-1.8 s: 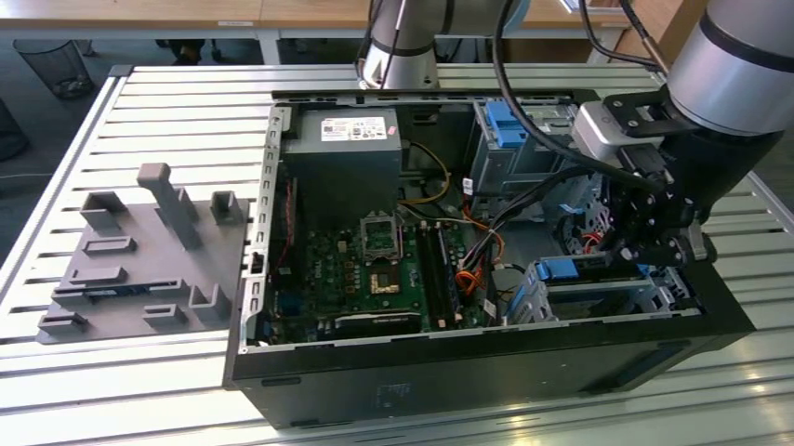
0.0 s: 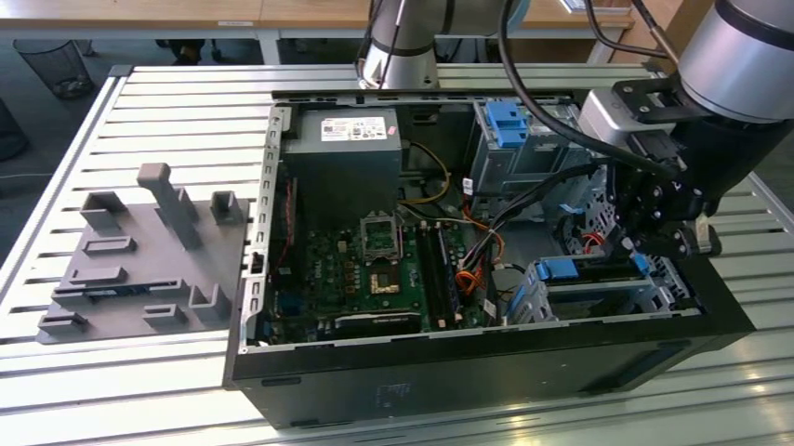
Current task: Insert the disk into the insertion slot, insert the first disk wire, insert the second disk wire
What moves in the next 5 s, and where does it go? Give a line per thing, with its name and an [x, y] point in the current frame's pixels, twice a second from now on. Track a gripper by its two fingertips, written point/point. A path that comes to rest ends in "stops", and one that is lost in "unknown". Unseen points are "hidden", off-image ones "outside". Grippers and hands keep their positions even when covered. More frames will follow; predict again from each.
gripper: [615, 250]/[616, 251] [616, 250]/[616, 250] [617, 248]/[617, 248] [617, 246]/[617, 247] [613, 245]/[614, 246] [604, 246]/[604, 246] [603, 242]/[603, 243] [601, 237]/[601, 238] [595, 236]/[596, 236] [589, 233]/[589, 234] [582, 223]/[582, 224]

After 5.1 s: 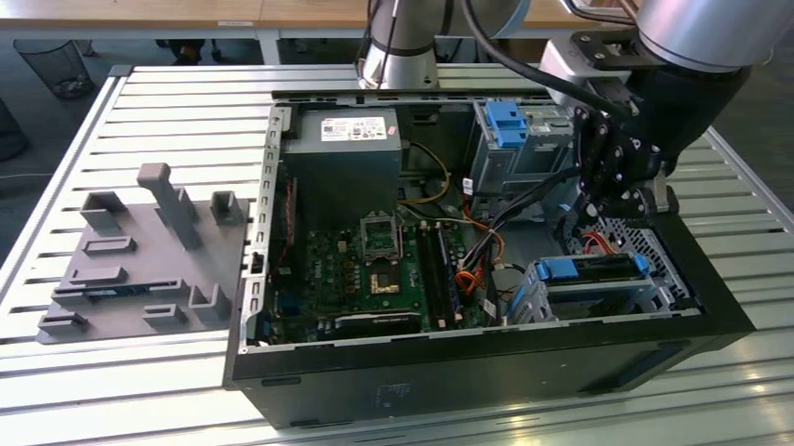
gripper: [581, 222]/[582, 222] [578, 215]/[578, 216] [574, 209]/[577, 215] [569, 205]/[577, 221] [568, 209]/[576, 226] stops

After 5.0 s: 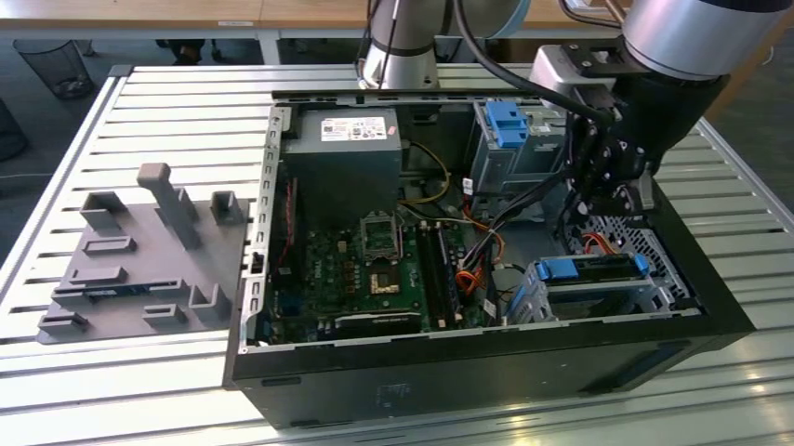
gripper: [571, 215]/[573, 219] [574, 219]/[575, 223] [578, 228]/[580, 232] [578, 227]/[580, 231] [579, 230]/[581, 234] [581, 234]/[583, 238] [582, 236]/[584, 240] [582, 238]/[584, 242] [583, 241]/[585, 245] stops

